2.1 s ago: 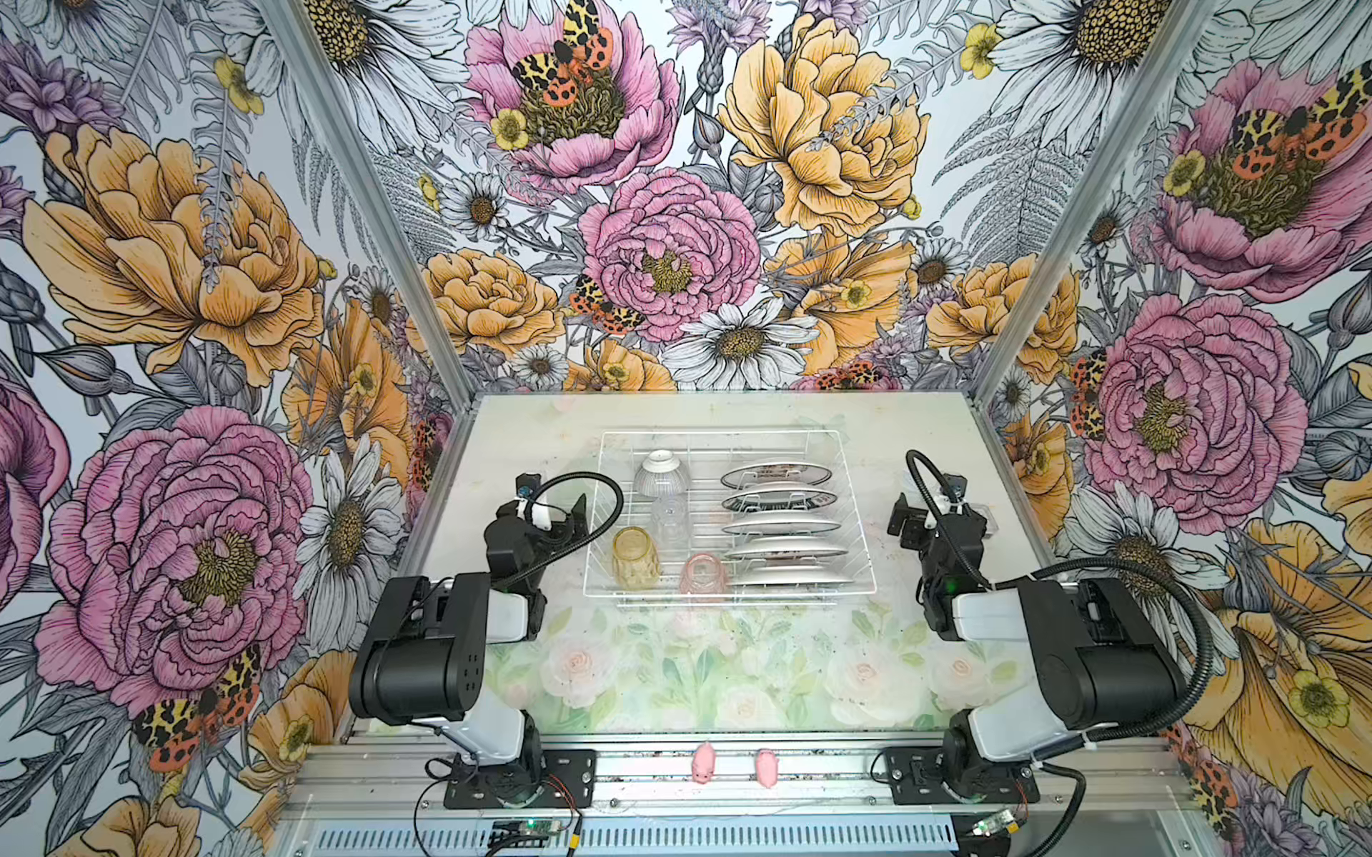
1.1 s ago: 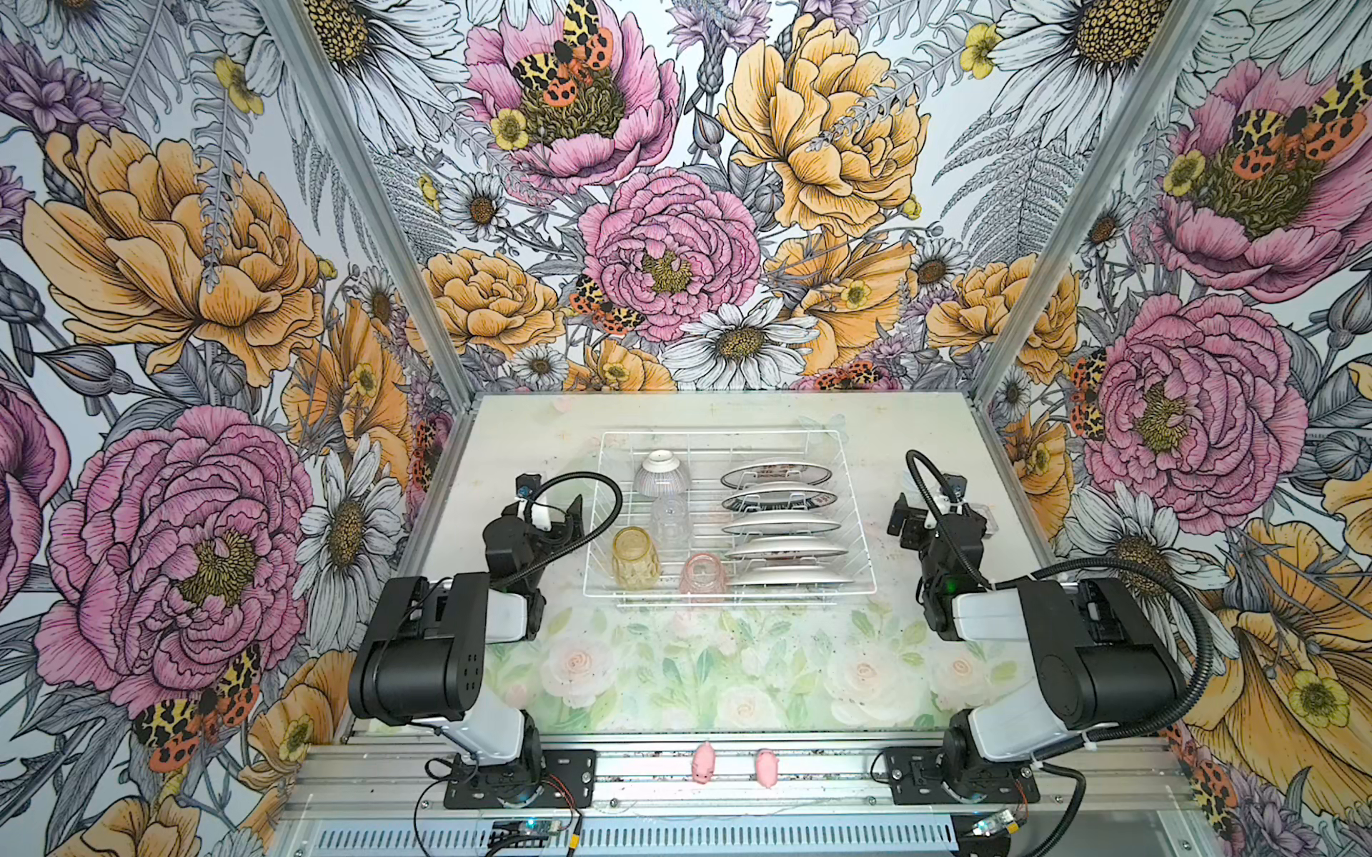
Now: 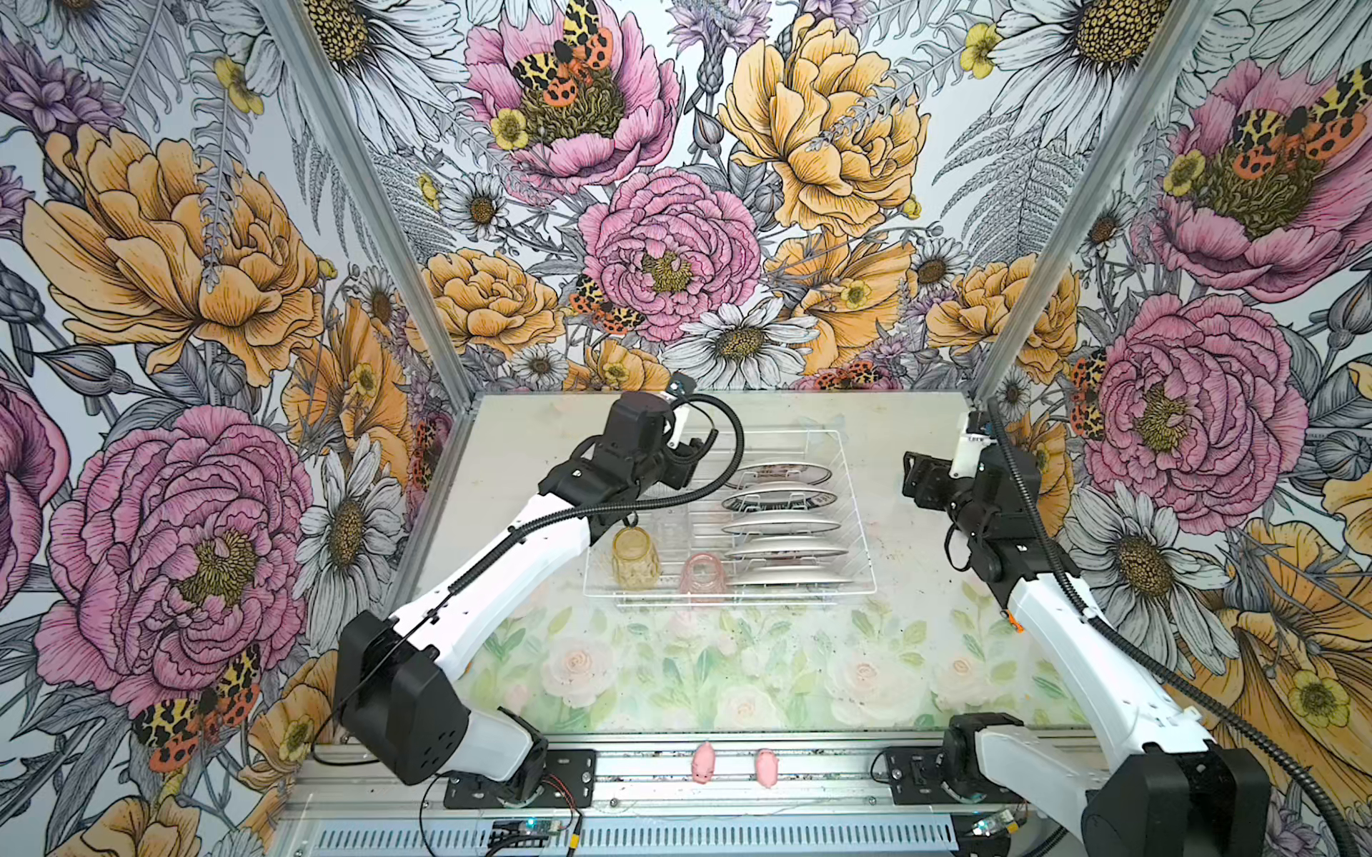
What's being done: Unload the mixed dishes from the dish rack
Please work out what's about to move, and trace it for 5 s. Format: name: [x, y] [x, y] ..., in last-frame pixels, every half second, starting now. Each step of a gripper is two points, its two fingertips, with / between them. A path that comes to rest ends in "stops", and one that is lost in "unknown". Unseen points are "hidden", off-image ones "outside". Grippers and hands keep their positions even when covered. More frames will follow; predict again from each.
white plate with red characters: [776, 478] [776, 478] [776, 478] [776, 478] [776, 477] [776, 475] [776, 473] [772, 451] [761, 399] [759, 381] [785, 401]
robot's left gripper: [664, 426]/[699, 444] [733, 443]/[748, 461] [755, 446]/[767, 468] [767, 452]/[776, 474] [773, 449]/[779, 467] [767, 453]/[769, 460] [767, 446]/[767, 448] [763, 442]/[763, 444] [733, 380]/[734, 382] [716, 378]/[717, 378] [741, 401]/[743, 401]
robot's right gripper: [906, 455]/[949, 463] [862, 466]/[895, 469] [863, 467]/[895, 469] [864, 465]/[897, 467] [864, 466]/[897, 467] [864, 466]/[897, 467] [864, 466]/[897, 467] [864, 466]/[897, 467] [864, 466]/[897, 467] [845, 453]/[866, 450] [842, 441]/[857, 439]

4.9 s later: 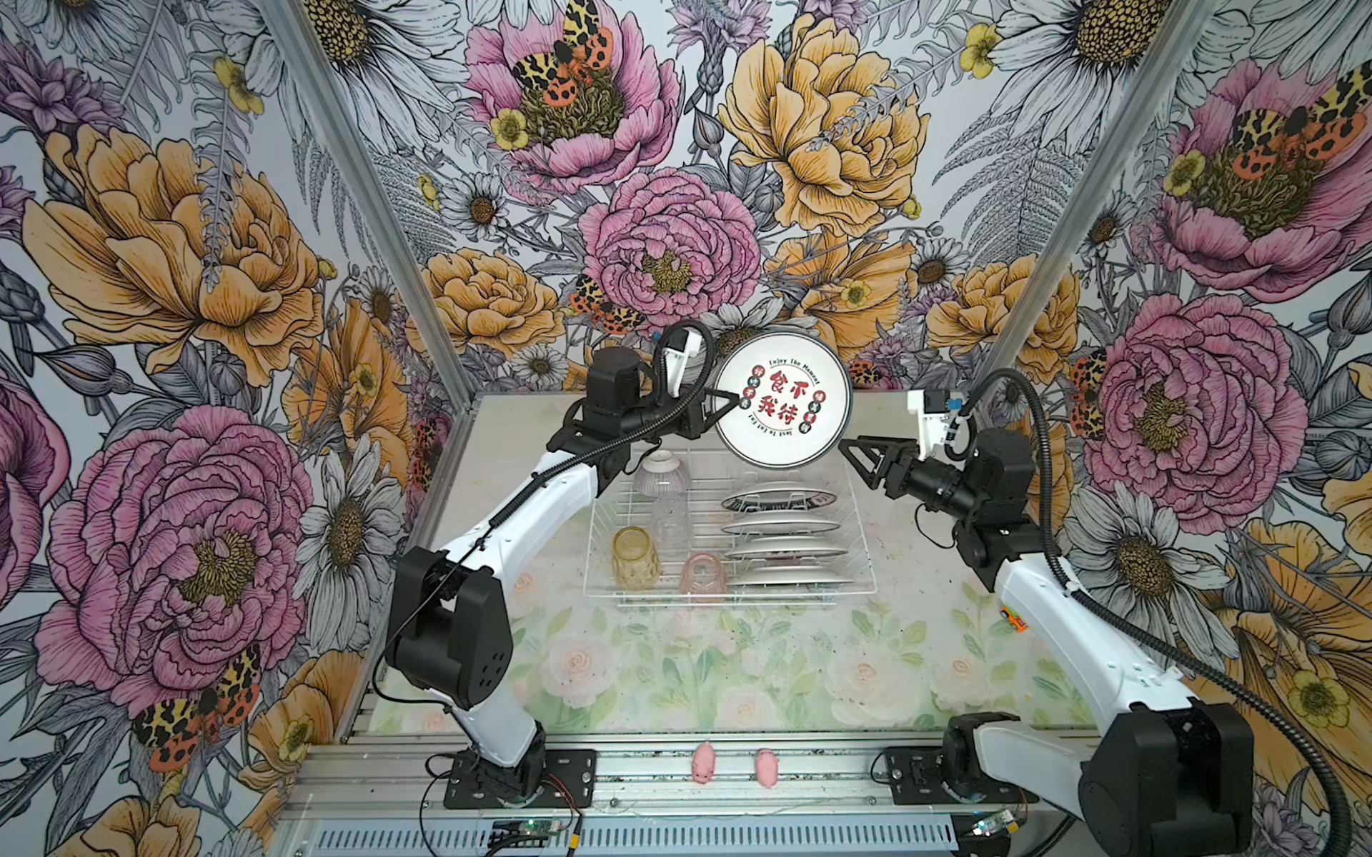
white plate with red characters: [780, 396] [806, 418] [827, 420] [865, 407] [948, 438] [924, 484] [899, 490] stops
robot's left gripper: [736, 398]/[737, 399] [763, 417]/[764, 417] [784, 418]/[785, 418] [778, 420]/[801, 424] [713, 415]/[762, 436] [703, 449]/[745, 467] [706, 448]/[749, 469] [706, 447]/[749, 470] [709, 443]/[748, 469] [752, 464]/[776, 502] [768, 462]/[784, 498]
robot's right gripper: [841, 443]/[858, 440] [844, 430]/[853, 429] [852, 425]/[854, 425] [878, 421]/[879, 422] [976, 449]/[978, 452] [944, 498]/[946, 501] [915, 504]/[916, 507] [915, 508]/[927, 524] [926, 515]/[948, 537] [935, 491]/[962, 509] [933, 490]/[960, 508]

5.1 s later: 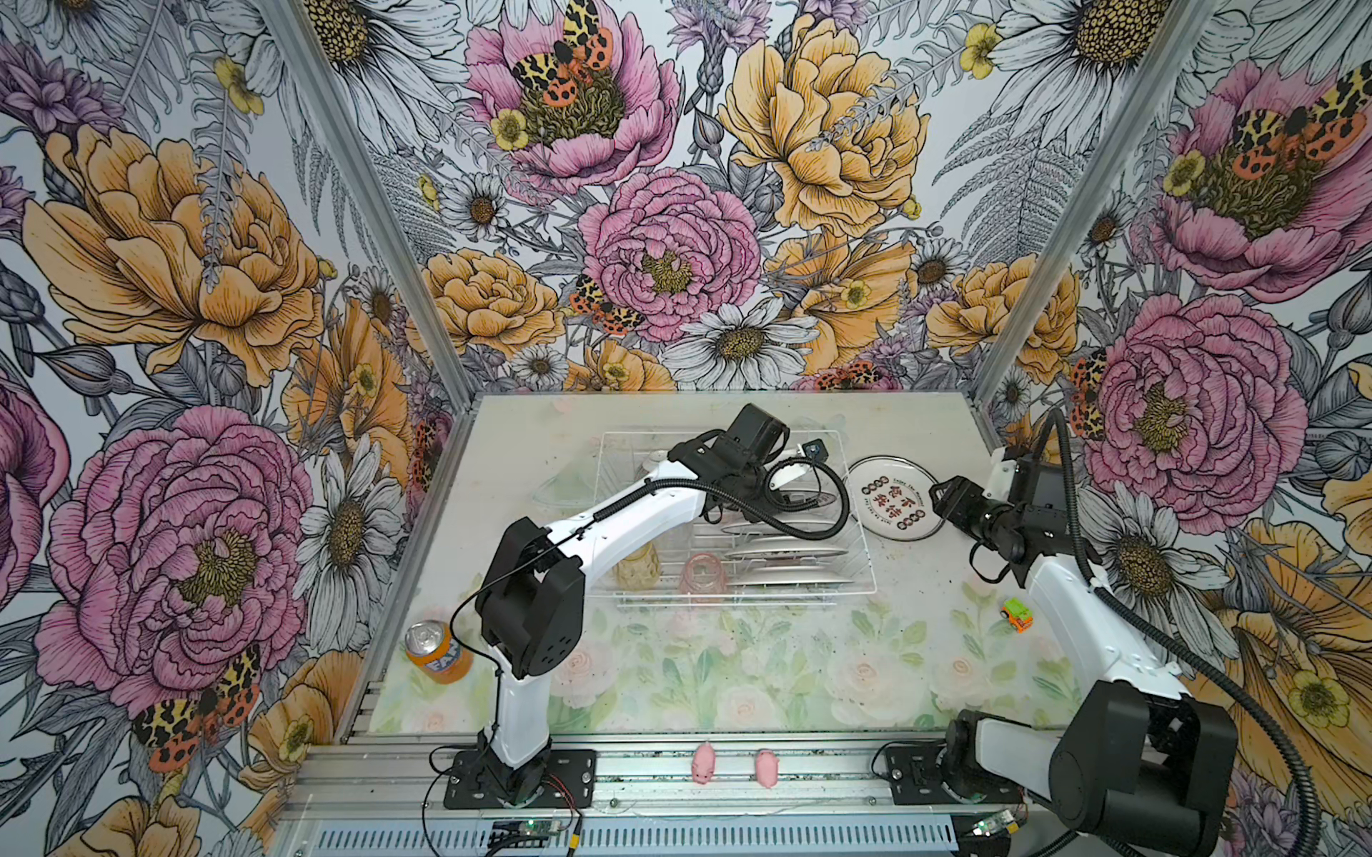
plate with green lettered rim: [778, 501] [778, 500] [779, 498] [779, 492] [770, 461] [757, 405] [779, 397] [821, 431] [843, 419] [866, 406] [921, 430]
robot's left gripper: [768, 467]/[782, 502] [765, 470]/[772, 490] [767, 468]/[768, 472] [766, 468]/[767, 471] [751, 436]/[752, 439] [722, 395]/[724, 397] [749, 394]/[750, 395] [786, 428]/[787, 428] [796, 423]/[798, 423] [789, 428]/[802, 434] [737, 460]/[758, 473]
robot's right gripper: [933, 490]/[960, 508] [933, 489]/[960, 507] [932, 490]/[959, 508] [929, 490]/[956, 508] [924, 488]/[950, 505] [906, 465]/[928, 475] [858, 452]/[871, 453] [854, 445]/[863, 447] [859, 438]/[860, 438] [878, 427]/[879, 428] [955, 453]/[957, 455]

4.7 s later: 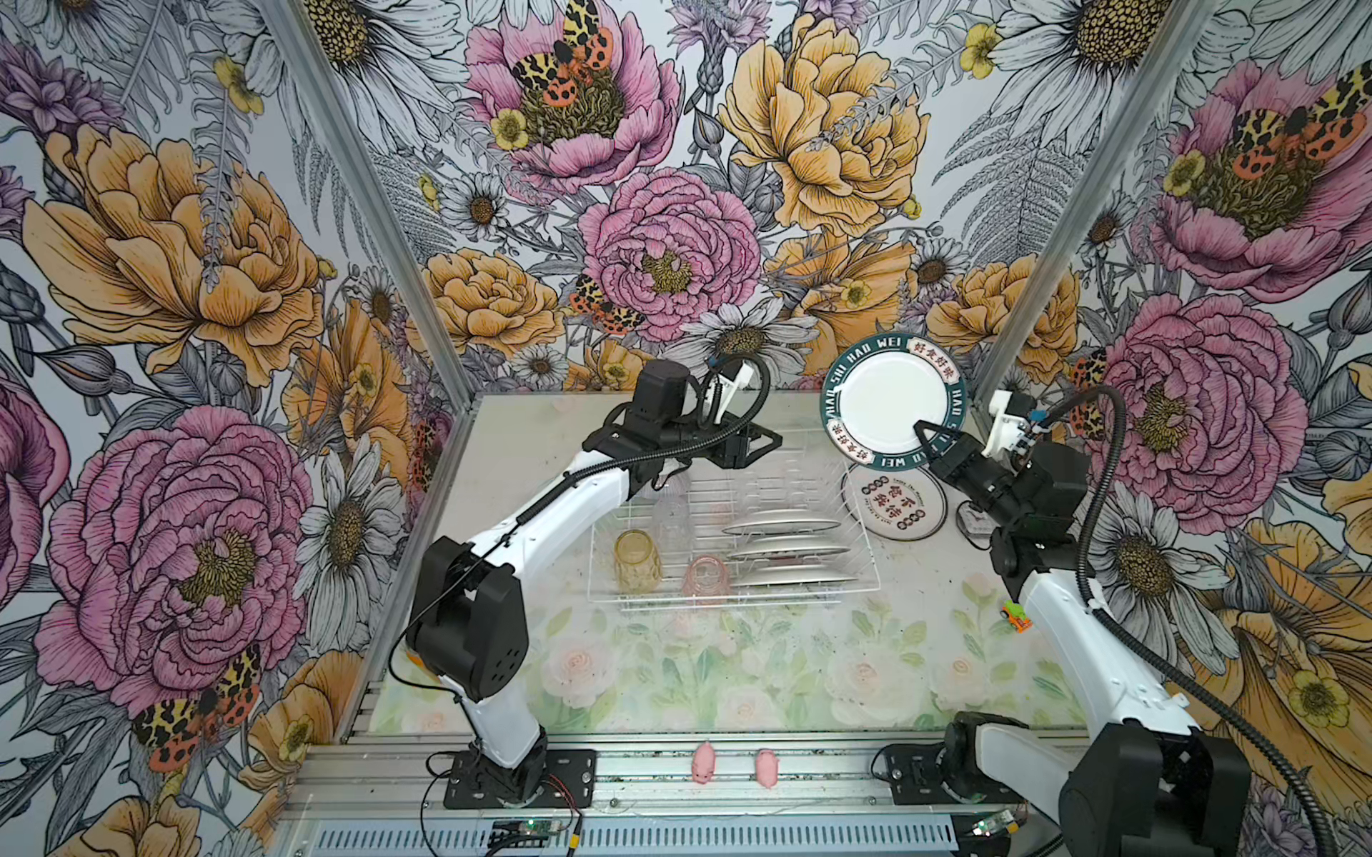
plate with green lettered rim: [892, 401] [941, 450] [918, 475] [904, 489] [904, 494] [903, 498] [901, 499] stops
robot's left gripper: [763, 433]/[781, 442] [734, 461]/[754, 475] [731, 459]/[750, 473] [731, 459]/[750, 473] [731, 460]/[750, 473] [727, 473]/[745, 487] stops
robot's right gripper: [918, 424]/[920, 425] [961, 473]/[963, 475] [935, 504]/[937, 507] [924, 504]/[926, 507] [921, 506]/[925, 514] [921, 517]/[930, 530] [923, 529]/[944, 551] [919, 515]/[952, 544] [904, 501]/[940, 528] [900, 501]/[937, 528] [916, 507]/[954, 533]

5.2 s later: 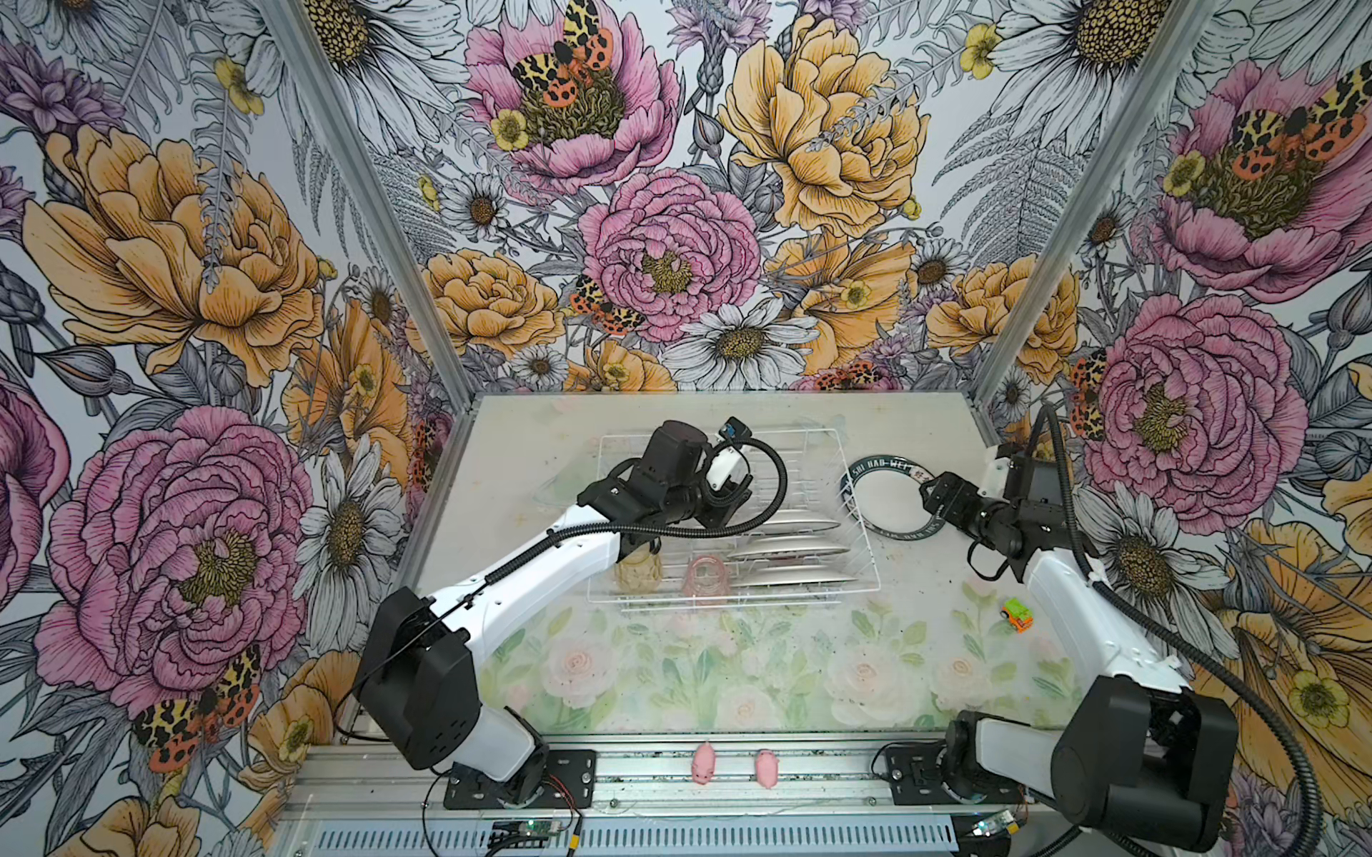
white plate with dark emblem: [780, 527] [780, 527] [780, 527] [780, 527] [781, 526] [782, 523] [782, 510] [767, 471] [765, 416] [808, 430] [843, 441]
robot's left gripper: [730, 479]/[748, 495] [761, 495]/[774, 514] [776, 505]/[786, 528] [780, 509]/[786, 529] [777, 500]/[779, 508] [775, 489]/[776, 492] [767, 475]/[768, 478] [746, 434]/[748, 436] [723, 408]/[725, 409] [765, 426]/[767, 427] [799, 432]/[800, 433]
robot's right gripper: [922, 487]/[961, 511] [894, 485]/[934, 502] [891, 488]/[931, 505] [891, 488]/[931, 504] [890, 489]/[930, 505] [889, 491]/[928, 507] [888, 491]/[927, 507] [884, 489]/[922, 504] [863, 465]/[885, 470] [853, 454]/[868, 455] [857, 451]/[863, 451]

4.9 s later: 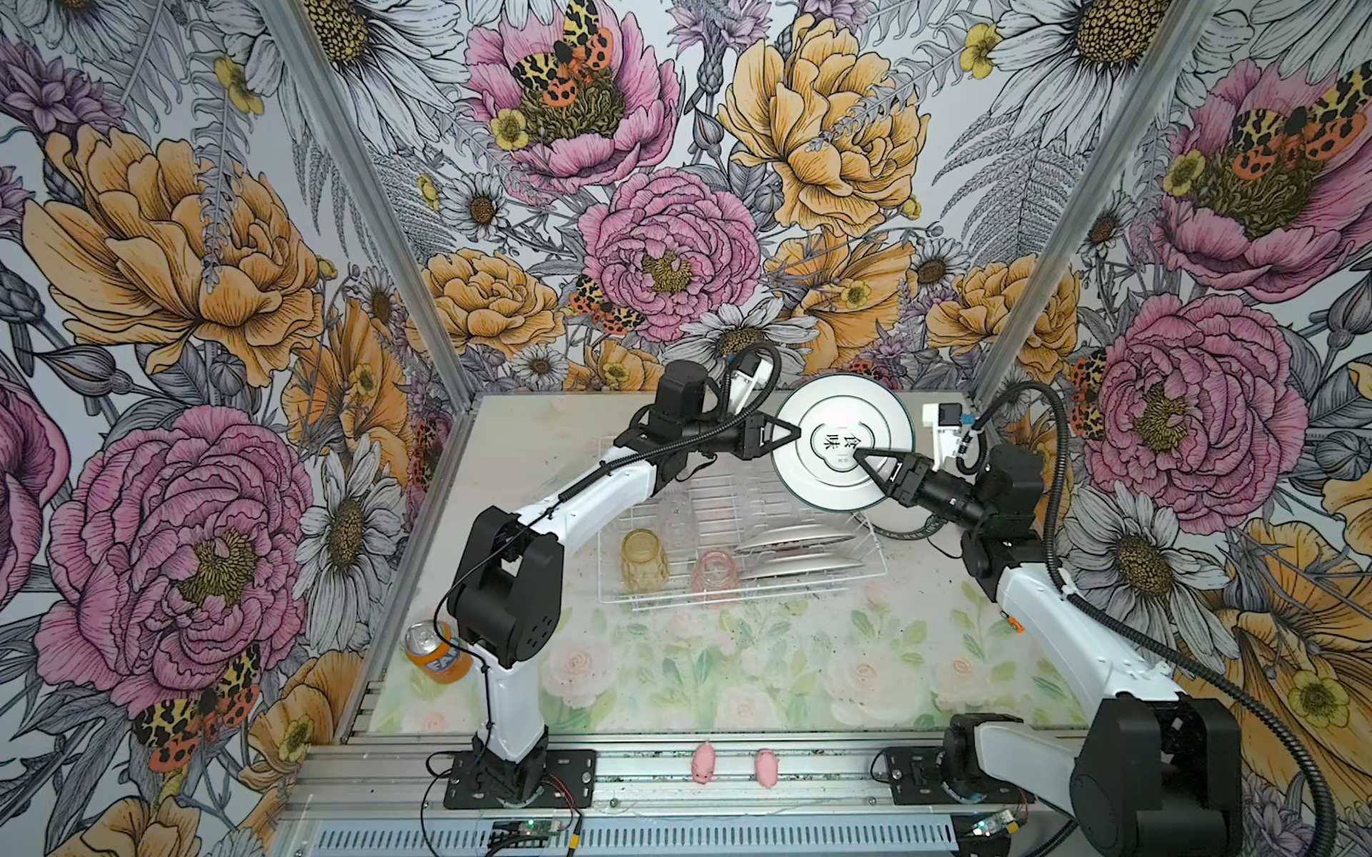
white plate with dark emblem: [843, 441] [843, 441] [920, 436] [952, 455] [936, 472] [920, 490] [910, 497] [905, 496] stops
robot's left gripper: [798, 431]/[799, 432] [799, 426]/[806, 429] [744, 437]/[761, 444] [683, 443]/[708, 452] [682, 446]/[707, 455] [683, 448]/[708, 457] [684, 448]/[709, 457] [683, 452]/[708, 462] [676, 454]/[701, 463] [677, 455]/[702, 464] [751, 496]/[767, 516]
robot's right gripper: [855, 452]/[863, 453] [861, 450]/[862, 450] [924, 441]/[927, 443] [960, 487]/[962, 491] [938, 500]/[940, 504] [931, 504]/[932, 509] [921, 507]/[925, 515] [920, 505]/[933, 521] [917, 511]/[937, 528] [923, 519]/[948, 537] [933, 501]/[960, 518]

